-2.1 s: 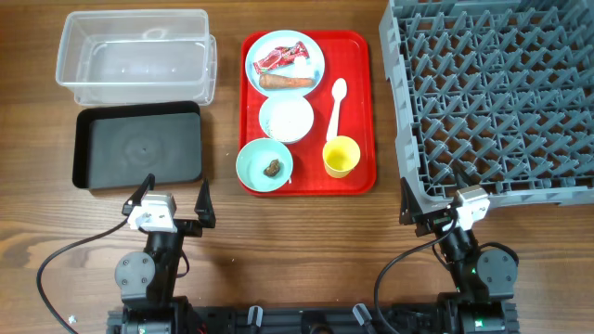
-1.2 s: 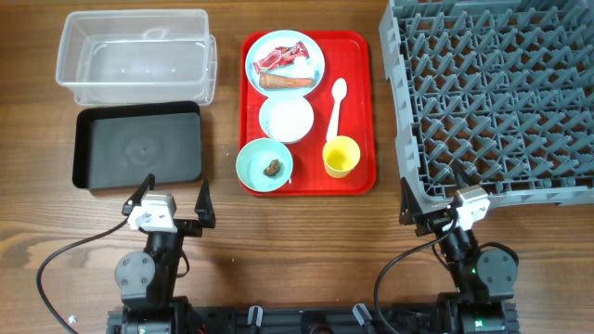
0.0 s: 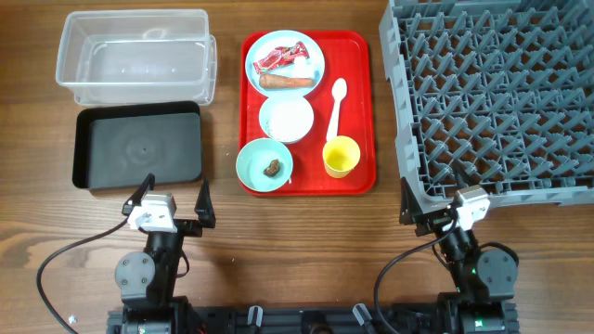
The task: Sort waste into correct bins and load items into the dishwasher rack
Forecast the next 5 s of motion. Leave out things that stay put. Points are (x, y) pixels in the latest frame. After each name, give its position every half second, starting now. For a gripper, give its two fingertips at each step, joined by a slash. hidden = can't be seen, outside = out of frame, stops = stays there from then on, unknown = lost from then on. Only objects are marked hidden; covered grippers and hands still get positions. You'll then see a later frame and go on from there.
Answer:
red candy wrapper: (280, 58) (280, 58) (280, 58) (280, 58) (280, 58) (280, 58) hidden hidden hidden hidden (156, 66)
crumpled white napkin: (303, 68) (303, 68) (303, 68) (303, 68) (303, 68) (303, 68) hidden hidden hidden hidden (187, 48)
robot's left gripper: (154, 174)/(204, 178) (152, 166)/(201, 170) (138, 98)/(189, 96) (194, 1)/outside (269, 21)/(312, 26) (272, 40)/(309, 47) (276, 55)/(307, 65) (292, 62)/(292, 62) (291, 46)/(291, 46) (189, 20)/(189, 20) (153, 47)/(189, 22)
robot's right gripper: (404, 178)/(452, 164) (406, 174)/(458, 154) (406, 114)/(461, 87) (402, 76)/(451, 61) (394, 81)/(439, 71) (393, 81)/(439, 72) (393, 82)/(438, 73) stops

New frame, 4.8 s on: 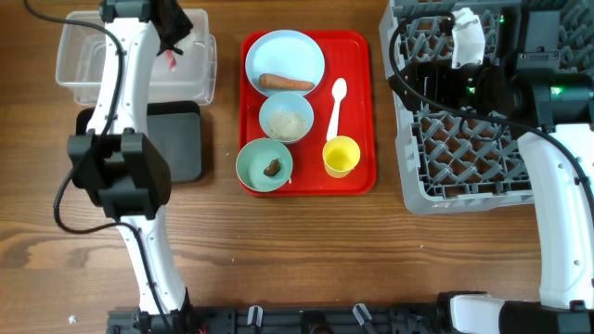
red candy wrapper: (168, 56) (142, 78) (138, 81) (138, 81) (138, 81) (138, 81) (138, 81) (138, 81) hidden (138, 81) (138, 81)
crumpled white napkin: (185, 44) (189, 53) stops
light blue bowl: (286, 118) (286, 118) (286, 118) (286, 118) (286, 118) (286, 118) (283, 119) (270, 101) (188, 113) (157, 135) (149, 141)
white rice: (287, 123) (287, 123) (287, 123) (287, 123) (287, 123) (287, 123) (285, 125) (270, 109) (190, 119) (151, 142) (141, 155)
robot's left gripper: (163, 41)/(181, 29) (162, 36)/(202, 17) (257, 60)/(294, 67) (292, 82)/(323, 87) (311, 103)/(326, 104) (308, 118)/(319, 117) (310, 119)/(310, 119) (305, 93)/(305, 93) (211, 99)/(211, 99) (167, 119)/(167, 119) (155, 125)/(155, 125)

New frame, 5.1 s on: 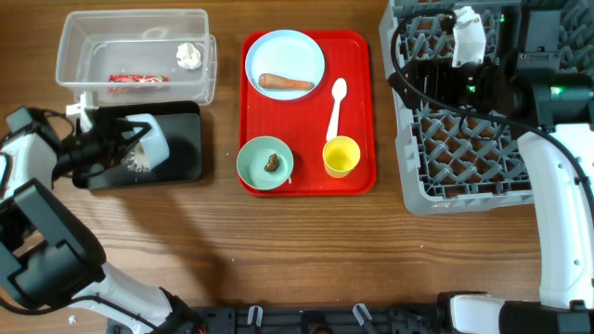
light blue bowl: (148, 141) (144, 134) (132, 129) (119, 130) (131, 119) (190, 100) (252, 89) hidden hidden (299, 96) (305, 106)
robot's left gripper: (150, 126)/(150, 126) (142, 120)/(142, 120) (123, 117)/(123, 116) (109, 116)/(109, 116) (108, 112)/(108, 112) (207, 71)/(207, 71) (298, 84)/(298, 84) (313, 41)/(313, 41) (324, 73)/(324, 73) (326, 103)/(326, 103) (330, 127)/(330, 127)

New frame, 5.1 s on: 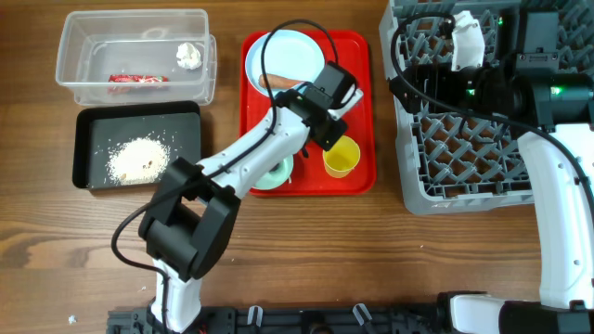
mint green bowl: (265, 163) (265, 163) (265, 163) (265, 162) (265, 158) (192, 127) (157, 121) (152, 114) (162, 113) (205, 123) (253, 146)
brown food scrap: (272, 163) hidden hidden hidden hidden hidden hidden hidden (153, 148) stops
robot's left gripper: (323, 123)/(327, 127) (299, 135)/(323, 148) (288, 163)/(308, 170) (293, 170)/(302, 173) (296, 162)/(296, 162) (214, 112)/(214, 112) (158, 108)/(158, 108) (143, 101)/(143, 101) (138, 101)/(138, 101) (238, 104)/(238, 104) (281, 151)/(281, 151)

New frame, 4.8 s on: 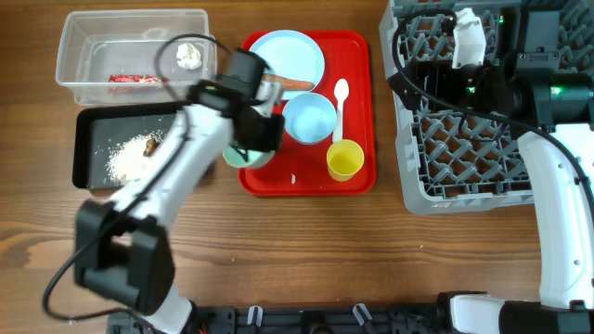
mint green bowl: (249, 143) (260, 151) (269, 157) stops
yellow cup: (345, 161) (345, 161) (345, 161) (345, 161) (345, 161) (343, 161) (313, 92) (302, 69) (300, 71) (299, 66) (388, 44)
robot's left gripper: (274, 143)/(274, 143) (292, 157)/(292, 157) (289, 157)/(314, 164) (311, 135)/(340, 143) (327, 152)/(340, 157) (331, 154)/(331, 154) (297, 74)/(297, 74) (292, 72)/(292, 72) stops
robot's right gripper: (391, 81)/(435, 76) (391, 81)/(435, 76) (391, 78)/(435, 73) (391, 75)/(435, 71) (391, 75)/(435, 71) (392, 59)/(435, 57) (382, 47)/(413, 37) (331, 61)/(343, 37) (291, 86)/(295, 67) (294, 80)/(297, 64) (384, 51)/(398, 54)

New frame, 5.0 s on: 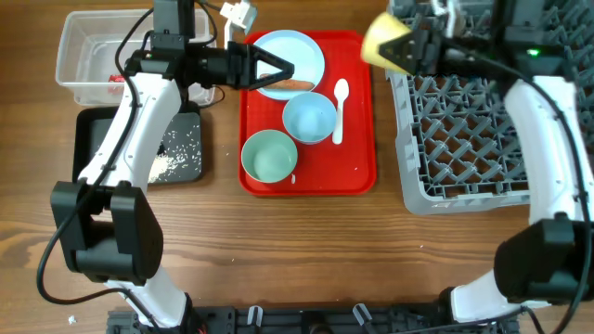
light blue bowl: (309, 118) (309, 118) (309, 118) (309, 118) (309, 118) (309, 118) (309, 118) (309, 118) (309, 118) (315, 109) (318, 103)
yellow cup: (388, 44) (430, 89) (460, 128) (446, 141) (435, 149) stops
robot's left gripper: (291, 71)/(292, 69) (263, 83)/(276, 78) (251, 83)/(265, 79) (250, 84)/(263, 80) (249, 85)/(265, 81) (248, 86)/(265, 82) (232, 87)/(248, 79) (196, 95)/(228, 72) (188, 96)/(223, 72) stops
robot's right gripper: (384, 51)/(398, 54) (448, 106)/(479, 118) (442, 129)/(472, 140) (429, 143)/(457, 152) (421, 144)/(460, 157) (433, 80)/(473, 91) (341, 78)/(366, 82) (327, 113)/(346, 117) (329, 120)/(338, 122) (333, 120)/(333, 120) (397, 56)/(398, 57)

